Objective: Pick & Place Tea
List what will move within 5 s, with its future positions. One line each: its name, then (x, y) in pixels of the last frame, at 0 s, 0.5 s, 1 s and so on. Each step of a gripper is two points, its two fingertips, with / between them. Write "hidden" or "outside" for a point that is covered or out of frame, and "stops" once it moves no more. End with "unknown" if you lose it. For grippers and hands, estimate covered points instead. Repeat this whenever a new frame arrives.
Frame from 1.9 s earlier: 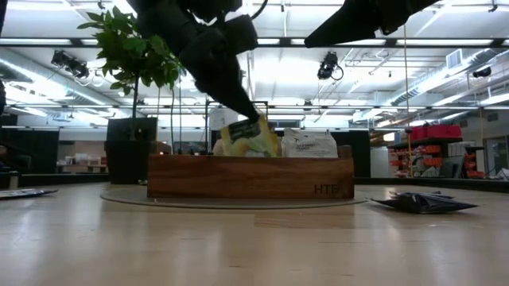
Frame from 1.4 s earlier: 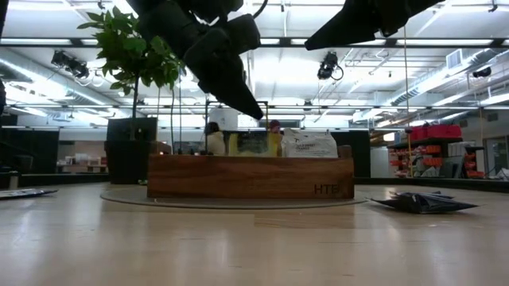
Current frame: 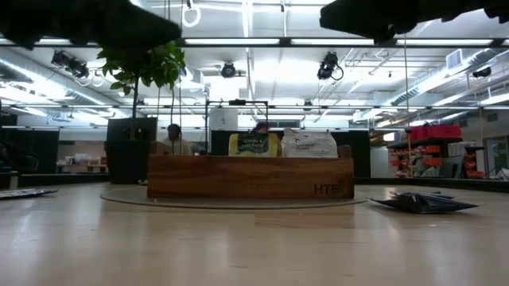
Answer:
potted plant: (134, 98) (134, 98) (134, 98) (134, 98) (134, 98) (134, 98) (134, 98) (127, 98) (121, 98) (118, 98) (125, 98)
robot's left gripper: (181, 32)/(179, 28) (146, 51)/(143, 48) (132, 62)/(129, 60) (147, 87)/(146, 86) (150, 106)/(151, 105) (159, 115)/(159, 113) (170, 134)/(171, 133) (174, 152)/(175, 152) (183, 161)/(188, 160) (181, 146)/(187, 146) (179, 138)/(183, 141)
robot's right gripper: (322, 14)/(321, 22) (324, 51)/(323, 56) (364, 61)/(363, 66) (375, 81)/(375, 84) (376, 84)/(375, 88) (376, 85)/(376, 89) (376, 87)/(376, 90) (376, 87)/(376, 91) (377, 88)/(377, 92) (378, 94)/(378, 97) (378, 94)/(378, 97)

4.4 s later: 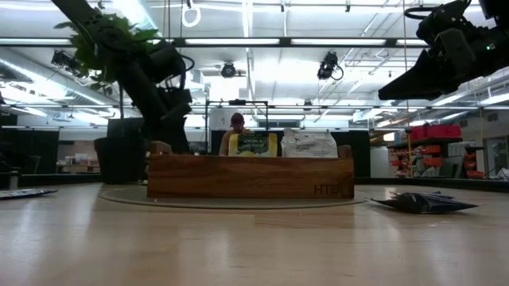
potted plant: (116, 98) (123, 98) stops
robot's left gripper: (181, 151)/(187, 151) (179, 140)/(183, 142) (179, 140)/(183, 142) (180, 141)/(187, 143) (182, 152)/(188, 157) (166, 173)/(172, 181) (175, 171)/(181, 178) (173, 179)/(179, 185) (171, 185)/(174, 188) (174, 183)/(174, 183) (178, 178)/(178, 178)
robot's right gripper: (378, 93)/(378, 96) (378, 94)/(378, 97) (378, 94)/(378, 97) (378, 94)/(379, 98) (377, 94)/(379, 99) (378, 95)/(380, 100) (379, 98)/(381, 103) stops

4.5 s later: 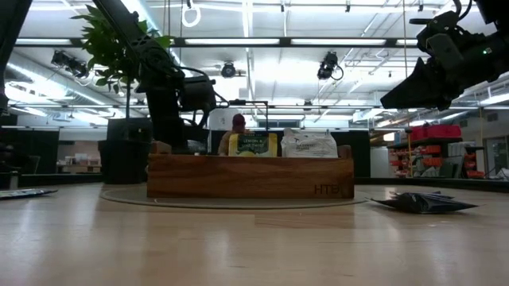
robot's left gripper: (174, 183)/(174, 183) (178, 178)/(178, 178) (186, 150)/(186, 150) (197, 144)/(198, 144) (198, 160)/(197, 160) (200, 167)/(200, 171) (204, 174)/(203, 179) (202, 180)/(201, 184) (199, 182)/(199, 184) (199, 181)/(199, 181) (200, 169)/(200, 170)
robot's right gripper: (380, 101)/(382, 105) (380, 101)/(382, 105) (381, 104)/(383, 108) (382, 105)/(384, 109) (383, 106)/(385, 110) (383, 107)/(385, 111) (383, 113)/(385, 117) stops

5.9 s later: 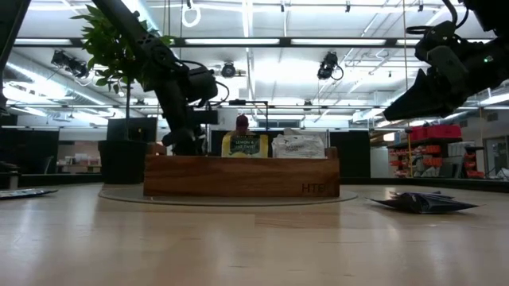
yellow lemon tea packet: hidden hidden hidden hidden (214, 164) (225, 153) (244, 133) (254, 123) (258, 118) (261, 115) (264, 113)
robot's left gripper: (203, 167)/(199, 171) (194, 182)/(189, 186) (192, 184)/(192, 184) (193, 178)/(193, 178) (204, 150)/(204, 150) (218, 133)/(218, 133) (233, 118)/(233, 118) (248, 95)/(248, 95) (248, 95)/(248, 95) (248, 95)/(248, 95) (251, 91)/(251, 91)
robot's right gripper: (383, 113)/(385, 117) (382, 112)/(384, 116) (382, 112)/(384, 116) (382, 112)/(384, 116) (378, 103)/(379, 107) (368, 78)/(369, 81) (347, 79)/(349, 84) (301, 74)/(303, 76) (272, 94)/(275, 93) (273, 98)/(275, 99) (273, 98)/(274, 99)

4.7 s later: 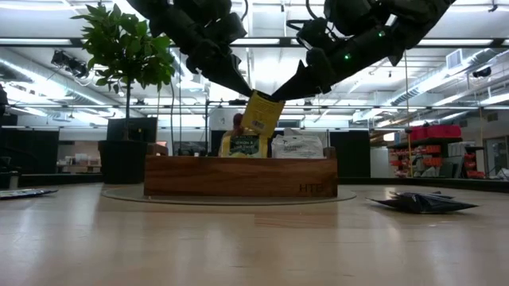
yellow lemon tea packet: (262, 114) (265, 112) (266, 97) (276, 73) (275, 62) (261, 78) (249, 110) (245, 133) (243, 142) (243, 162) (244, 164)
robot's left gripper: (249, 94)/(249, 94) (252, 91)/(252, 91) (251, 80)/(251, 80) (244, 41)/(244, 41) (201, 19)/(200, 19) (166, 25)/(165, 24) (158, 28)/(157, 27) (157, 29)/(156, 28) (157, 32)/(156, 31) (157, 34)/(155, 33) (156, 36)/(155, 35)
robot's right gripper: (272, 97)/(274, 98) (274, 101)/(275, 101) (279, 87)/(279, 87) (291, 63)/(291, 63) (286, 30)/(286, 30) (281, 62)/(281, 62) (256, 98)/(256, 98) (256, 110)/(256, 110) (254, 125)/(254, 125) (252, 123)/(252, 125) (242, 97)/(241, 102)

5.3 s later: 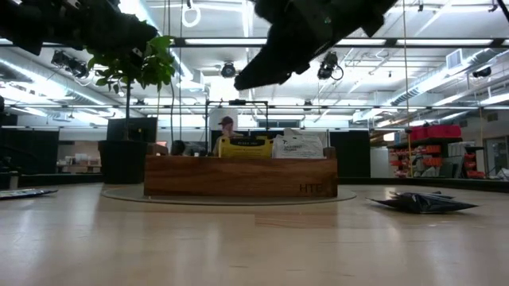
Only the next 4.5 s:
dark foil tea packet: (422, 196) (422, 196) (422, 196) (422, 196) (422, 196) (422, 196) (422, 196) (423, 197) (428, 197) (415, 185)
robot's left gripper: (156, 35)/(155, 34) (156, 36)/(155, 35) (155, 34)/(154, 33) (138, 29)/(137, 28) (133, 37)/(132, 36) stops
robot's right gripper: (237, 81)/(236, 86) (312, 46)/(308, 55) (363, 30)/(357, 39) (375, 54)/(370, 61) (395, 125)/(396, 132) (419, 161)/(424, 171) (424, 181)/(432, 192) (425, 187)/(433, 198) (439, 196)/(440, 199) (414, 173)/(414, 173)

